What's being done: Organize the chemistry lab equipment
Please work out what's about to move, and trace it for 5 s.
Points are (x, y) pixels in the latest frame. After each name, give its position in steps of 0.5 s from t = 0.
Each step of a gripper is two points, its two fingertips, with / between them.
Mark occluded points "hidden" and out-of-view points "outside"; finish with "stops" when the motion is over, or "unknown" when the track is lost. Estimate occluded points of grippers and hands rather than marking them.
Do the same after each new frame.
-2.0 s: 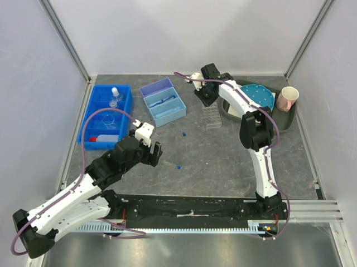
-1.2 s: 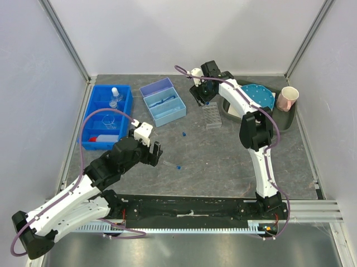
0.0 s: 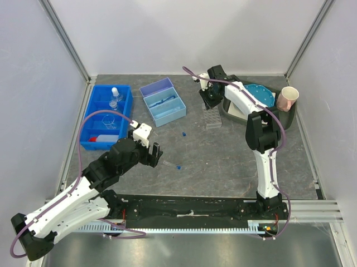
blue-capped test tube: (181, 128) (181, 128) (181, 128) (181, 128) (181, 128) (181, 128) (181, 128) (181, 128) (183, 135) (187, 141) (195, 143)
robot's left gripper: (147, 143)/(162, 151) (147, 143)/(162, 151) (149, 143)/(164, 152) (155, 152)/(170, 161) (166, 142)/(182, 150) (172, 131)/(181, 128) (177, 129)/(183, 126) (179, 129)/(181, 128) (177, 135)/(178, 135) (187, 144)/(188, 143) (198, 137)/(198, 137)
robot's right gripper: (208, 109)/(209, 107) (206, 103)/(208, 102) (209, 107)/(211, 105) (208, 125)/(211, 120) (212, 137)/(217, 127) (217, 131)/(222, 122) (217, 131)/(222, 122) (217, 131)/(222, 122) (216, 133)/(221, 123) (212, 146)/(214, 136) (197, 151)/(201, 144)

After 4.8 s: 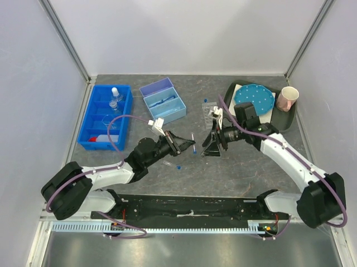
blue-capped test tube: (194, 144) (196, 141) (200, 142) (203, 151) (199, 161) (199, 163) (193, 158) (179, 144) (179, 130) (182, 126) (192, 116)
robot's left gripper: (194, 141)/(194, 141) (199, 137)/(199, 137) (189, 138)/(195, 140) (181, 154)/(188, 159) (191, 161)/(194, 163) (195, 164)/(196, 164) (192, 169)/(192, 169) (174, 152)/(174, 152) (173, 137)/(173, 137) (178, 132)/(178, 132) (179, 133)/(179, 133)
robot's right gripper: (201, 154)/(203, 145) (195, 146)/(198, 143) (200, 148)/(200, 147) (208, 161)/(208, 160) (203, 165)/(203, 164) (203, 166)/(203, 165) (205, 170)/(202, 157) (205, 112)/(214, 95) (188, 120)/(188, 119) (183, 123)/(184, 123) (184, 122)/(184, 122)

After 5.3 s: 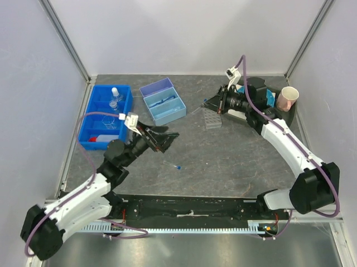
blue-capped test tube: (200, 108) (215, 100) (211, 100) (211, 102) (211, 104) stops
blue-capped test tube: (172, 165) (172, 165) (172, 165) (172, 165) (172, 165) (172, 165) (172, 165) (172, 165) (172, 165) (174, 162) (189, 156)
robot's left gripper: (168, 126)/(178, 132) (153, 142)/(167, 151) (149, 141)/(163, 151) (149, 140)/(163, 151) (149, 140)/(163, 151) (149, 141)/(163, 151) (161, 151)/(171, 163) (168, 159)/(168, 177) (169, 156)/(168, 169) (171, 162)/(171, 162) (183, 154)/(183, 154)
robot's right gripper: (202, 105)/(202, 105) (214, 102)/(214, 102) (210, 97)/(210, 97) (210, 99)/(210, 99) (208, 104)/(213, 102) (209, 95)/(216, 92) (205, 118)/(210, 110) (212, 148)/(216, 134) stops

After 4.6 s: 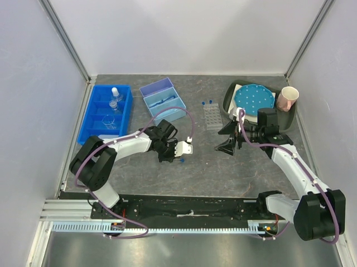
blue-capped test tube: (176, 159) (194, 155) (203, 150) (205, 147) (207, 140) (214, 118) (219, 98) (217, 98) (216, 101) (216, 103) (215, 104)
robot's left gripper: (172, 161)/(172, 161) (191, 154)/(191, 154) (205, 153)/(205, 153) (204, 150)/(204, 150) (199, 145)/(207, 153) (163, 126)/(176, 138) (151, 141)/(164, 153) (148, 139)/(162, 150) stops
robot's right gripper: (215, 148)/(218, 133) (211, 144)/(214, 134) (204, 142)/(207, 139) (203, 142)/(205, 140) (204, 142)/(204, 141) (215, 111)/(216, 111) (219, 93)/(220, 93) (216, 93)/(217, 93) (216, 95)/(216, 95) (215, 97)/(216, 97) (214, 99)/(216, 98)

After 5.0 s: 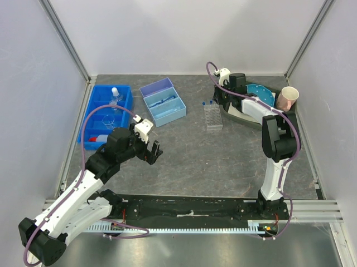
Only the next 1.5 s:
robot's left gripper: (147, 139)/(162, 151) (147, 139)/(162, 151) (129, 120)/(146, 124) (118, 101)/(136, 106)
robot's right gripper: (214, 98)/(216, 98) (212, 98)/(218, 95) (242, 75)/(263, 70) (278, 75)/(303, 81)

